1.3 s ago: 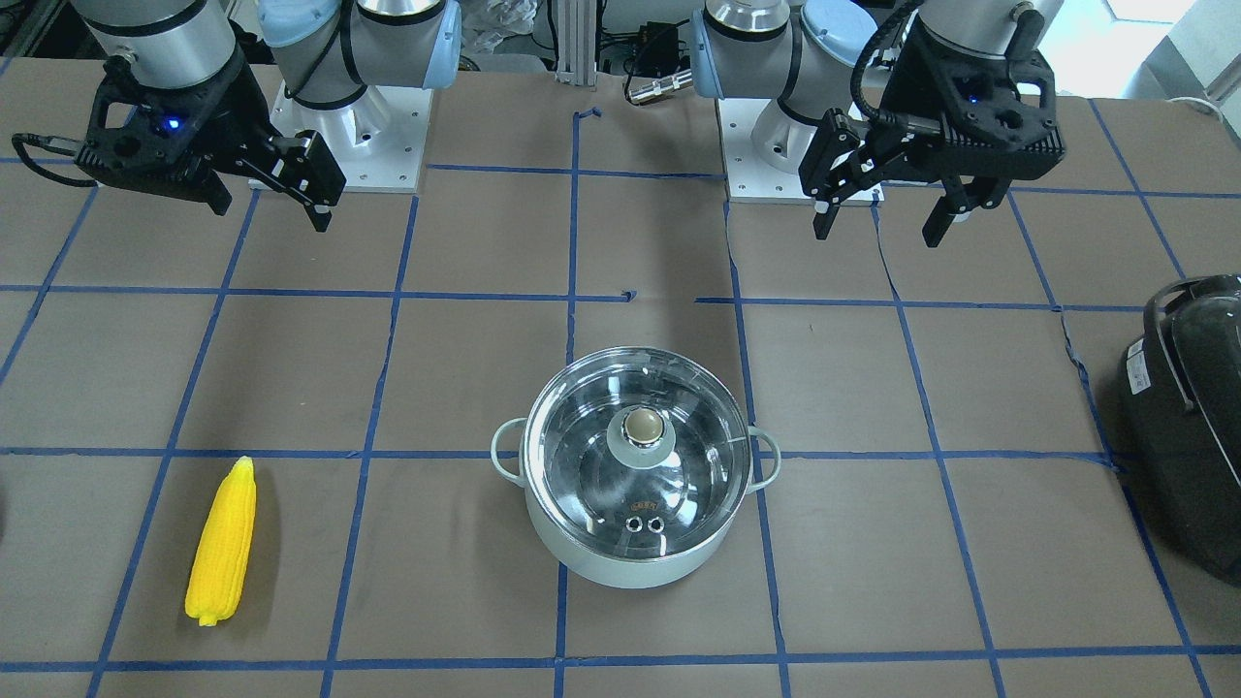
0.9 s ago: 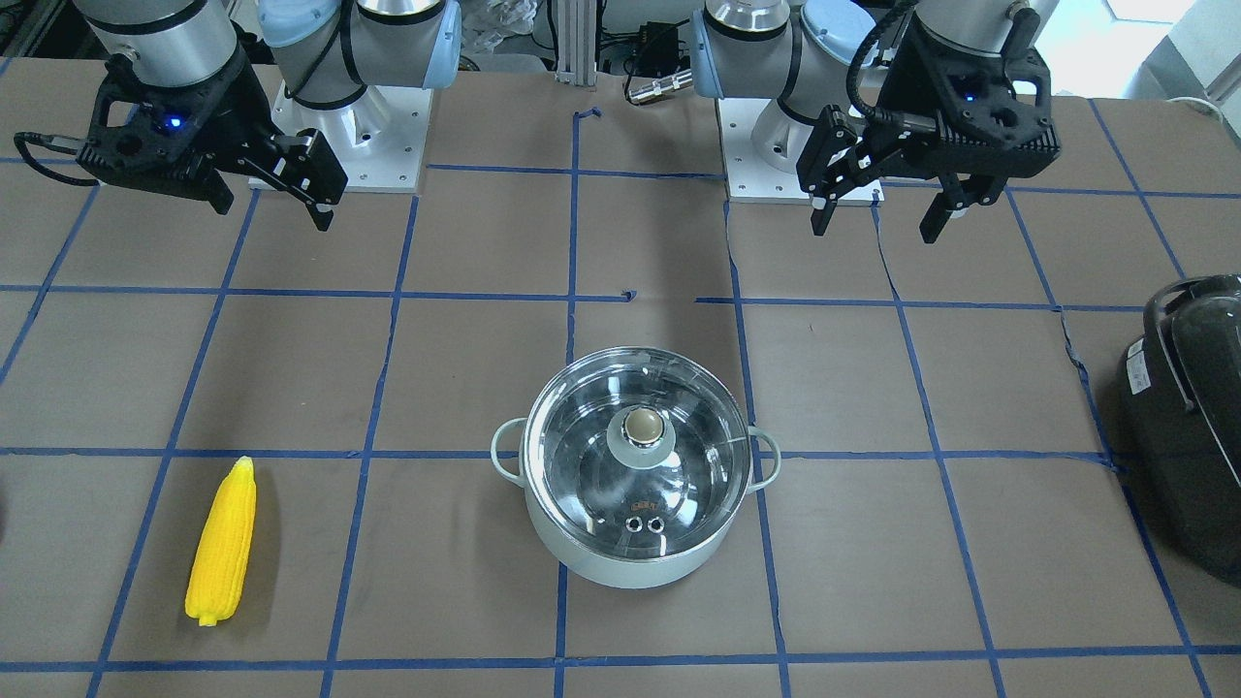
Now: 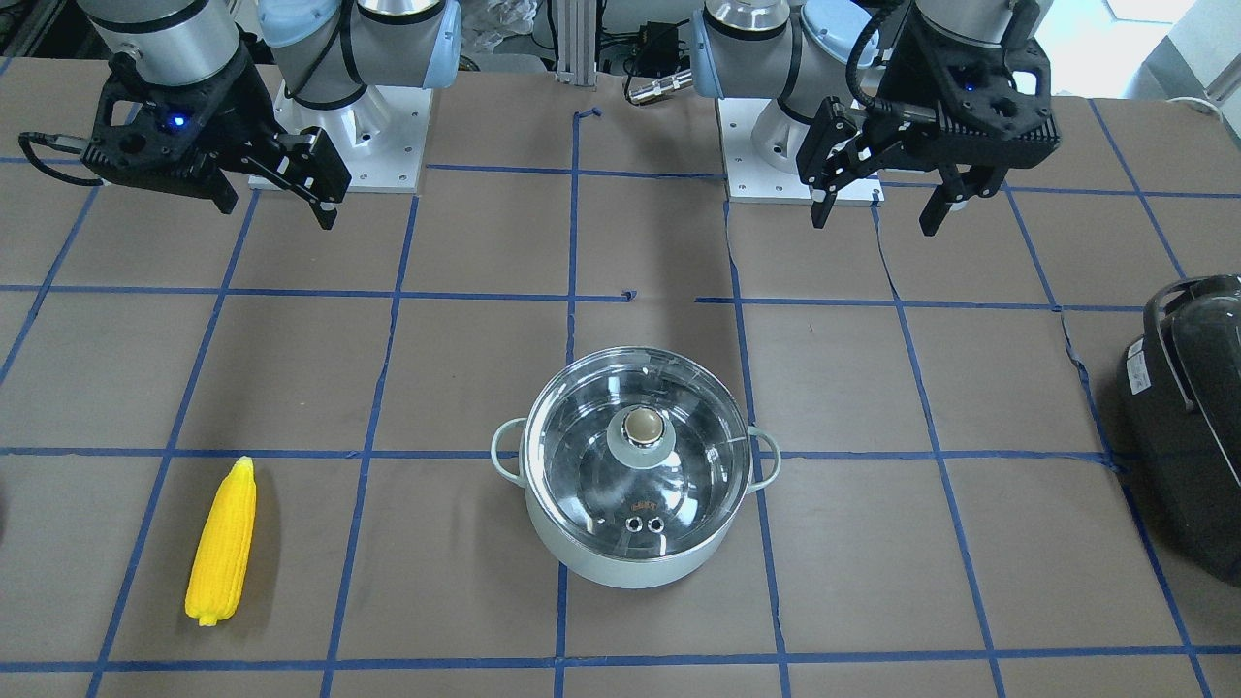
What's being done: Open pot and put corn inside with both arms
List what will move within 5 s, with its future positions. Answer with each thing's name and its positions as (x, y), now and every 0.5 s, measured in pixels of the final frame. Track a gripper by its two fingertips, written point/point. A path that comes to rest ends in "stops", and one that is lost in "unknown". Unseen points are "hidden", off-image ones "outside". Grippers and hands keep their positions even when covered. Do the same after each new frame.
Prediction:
glass pot lid: (638, 446) (638, 446) (638, 446) (638, 446) (638, 446) (638, 446) (638, 446) (638, 446) (652, 446) (735, 448) (818, 450)
robot's left gripper: (918, 232)/(819, 224) (917, 238)/(818, 231) (897, 249)/(800, 246) (822, 290)/(725, 288) (695, 383)/(607, 385) (674, 418)/(595, 421) (674, 423)/(596, 426) (675, 427)/(604, 430) (664, 432)/(620, 433) (692, 422)/(645, 424) (839, 423)/(792, 427)
robot's right gripper: (328, 222)/(236, 208) (328, 223)/(236, 209) (326, 223)/(235, 208) (327, 222)/(235, 207) (327, 222)/(235, 207) (322, 248)/(232, 231) (262, 368)/(173, 353) (234, 470)/(147, 460) (245, 517)/(160, 514) (260, 536)/(179, 535) (271, 541)/(195, 541)

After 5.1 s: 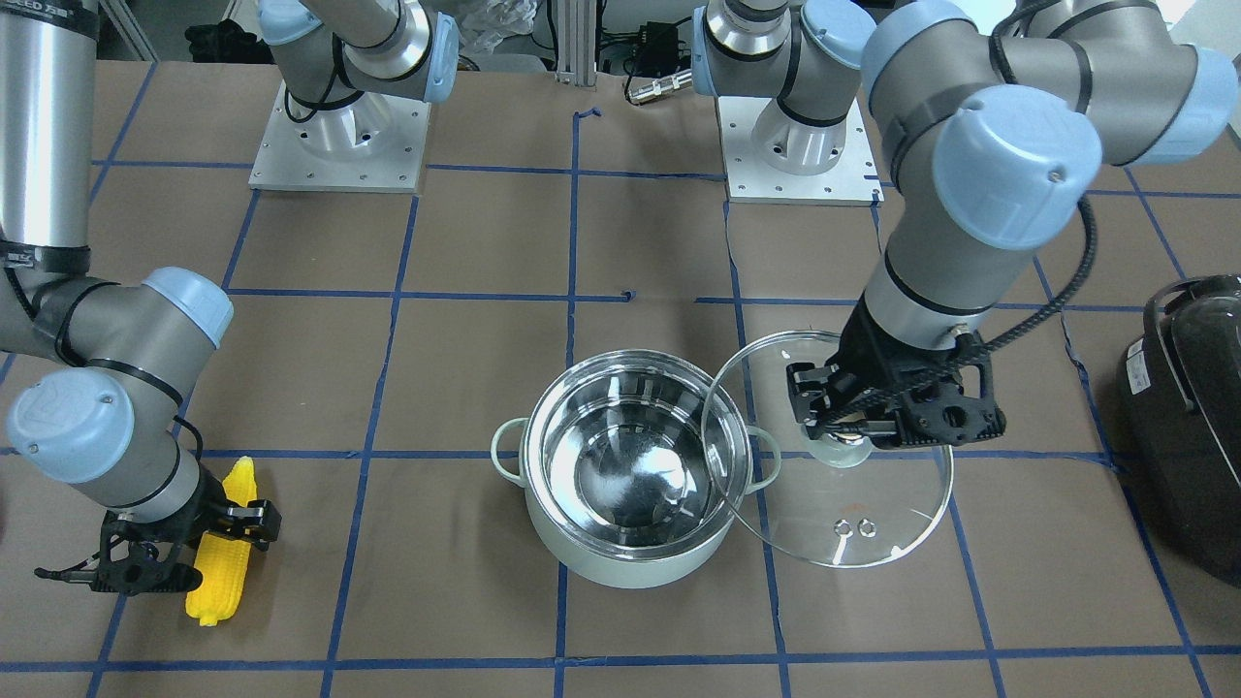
glass pot lid: (830, 450) (930, 475) (973, 480) (958, 471) (945, 470) stops
yellow corn cob: (221, 543) (202, 551) (311, 527) (504, 479) (624, 453) (640, 457) (631, 466) (623, 475) stops
robot's left gripper: (861, 426)/(814, 431) (997, 461)/(953, 463) (1003, 468)/(964, 469) (985, 458)/(949, 458) (981, 455)/(939, 455) (998, 457)/(943, 457) (1027, 452)/(958, 453) (1019, 397)/(936, 401) (930, 313)/(837, 319) (885, 247)/(785, 247) (896, 250)/(793, 249)
robot's right gripper: (267, 541)/(199, 541) (231, 551)/(193, 550) (329, 533)/(287, 530) (543, 466)/(510, 464) (639, 437)/(609, 437) (659, 444)/(610, 447) (670, 448)/(586, 452) (518, 432)/(420, 422) (345, 327)/(245, 315) (328, 280)/(228, 272) (327, 254)/(228, 246)

